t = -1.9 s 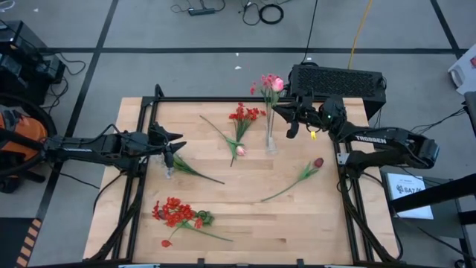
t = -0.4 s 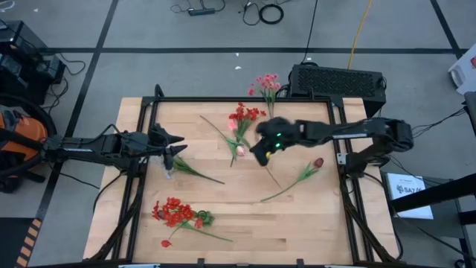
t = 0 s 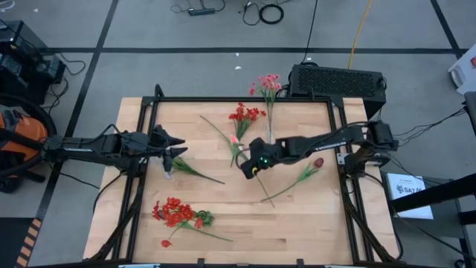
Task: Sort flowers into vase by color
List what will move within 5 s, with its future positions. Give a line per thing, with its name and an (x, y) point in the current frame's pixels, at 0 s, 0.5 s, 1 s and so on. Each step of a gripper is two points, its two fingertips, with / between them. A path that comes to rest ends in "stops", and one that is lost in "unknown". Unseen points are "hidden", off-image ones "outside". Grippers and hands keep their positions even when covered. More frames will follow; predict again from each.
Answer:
bright pink tulip: (248, 165) (252, 180) (248, 184) stops
clear glass vase: (271, 140) (272, 140) (276, 139) hidden (275, 139) (275, 141) (277, 144) (279, 153) (282, 169) (285, 167) (285, 140)
robot's right gripper: (248, 166)/(248, 166) (251, 181)/(252, 181) (254, 181)/(259, 178) (272, 144)/(277, 142) (270, 133)/(276, 131) (265, 135)/(273, 132) (269, 144)/(275, 141) (268, 155)/(274, 152) (273, 174)/(279, 169) (266, 156)/(272, 151) (271, 129)/(275, 124)

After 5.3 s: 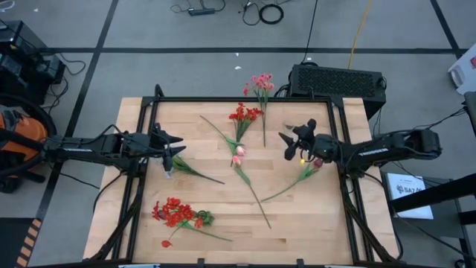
robot's right gripper: (279, 133)/(284, 127) (282, 134)/(287, 128) (279, 136)/(284, 129) (275, 137)/(281, 130) (275, 137)/(281, 130) (274, 137)/(281, 127) (274, 135)/(284, 124) (278, 129)/(288, 117) (285, 124)/(292, 112) (264, 101)/(278, 93) (259, 100)/(272, 98)

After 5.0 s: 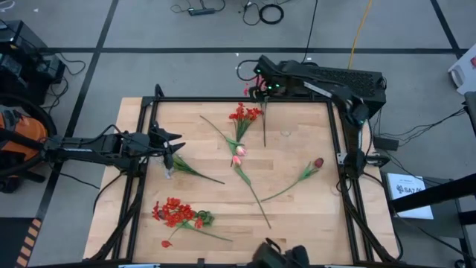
pink flower bunch: (262, 95) (262, 95) (262, 95) (262, 95) (265, 97) (263, 86) (259, 72) (263, 64) (289, 80) (302, 101) (315, 107)
robot's right gripper: (259, 100)/(272, 98) (258, 107)/(269, 106) (260, 105)/(269, 105) (259, 104)/(266, 104) (263, 109)/(268, 109) (264, 112)/(265, 112) (263, 96)/(264, 96) (273, 84)/(273, 84) (296, 105)/(296, 105) (298, 125)/(298, 125) (298, 125)/(298, 125)

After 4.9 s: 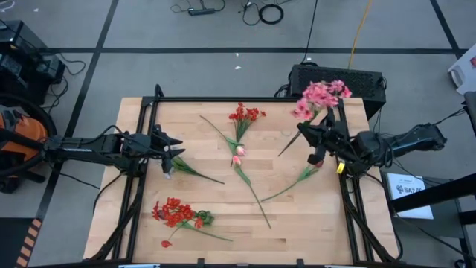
pink flower bunch: (315, 108) (311, 102) (305, 97) (291, 99) (285, 104) (291, 104) (287, 102) (282, 101) (286, 99) stops
robot's right gripper: (298, 125)/(298, 125) (307, 111)/(307, 111) (298, 109)/(298, 109) (286, 114)/(286, 114) (283, 118)/(283, 118) (286, 121)/(286, 121) (285, 123)/(287, 121) (282, 122)/(288, 117) (285, 118)/(294, 109) (298, 121)/(305, 117) (310, 151)/(315, 149)

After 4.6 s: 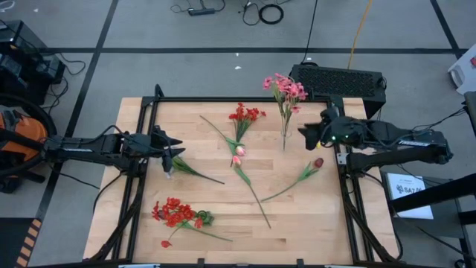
bright pink tulip: (248, 184) (248, 184) (248, 184) (248, 184) (248, 184) (248, 184) (248, 184) (250, 179) (254, 174) (278, 152) (306, 126)
robot's right gripper: (298, 130)/(303, 126) (310, 153)/(314, 152) (302, 175)/(303, 175) (276, 184)/(276, 184) (244, 185)/(244, 185) (240, 180)/(242, 178) (238, 179)/(245, 174) (245, 183)/(246, 182) (248, 174)/(248, 174) (278, 137)/(278, 137) (305, 123)/(305, 123)

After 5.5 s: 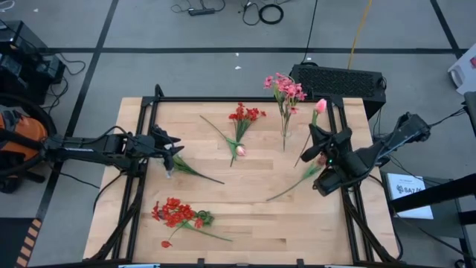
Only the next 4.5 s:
bright pink tulip: (313, 127) (293, 144) (285, 139) (277, 133) (281, 123) (288, 112) (289, 113) (289, 117) (290, 119) (287, 122)
robot's right gripper: (311, 124)/(311, 124) (292, 143)/(292, 143) (252, 168)/(252, 168) (261, 141)/(261, 141) (292, 112)/(292, 112) (296, 106)/(296, 106) (287, 113)/(287, 113) (286, 117)/(286, 116) (287, 119)/(290, 115) (296, 117)/(299, 113)

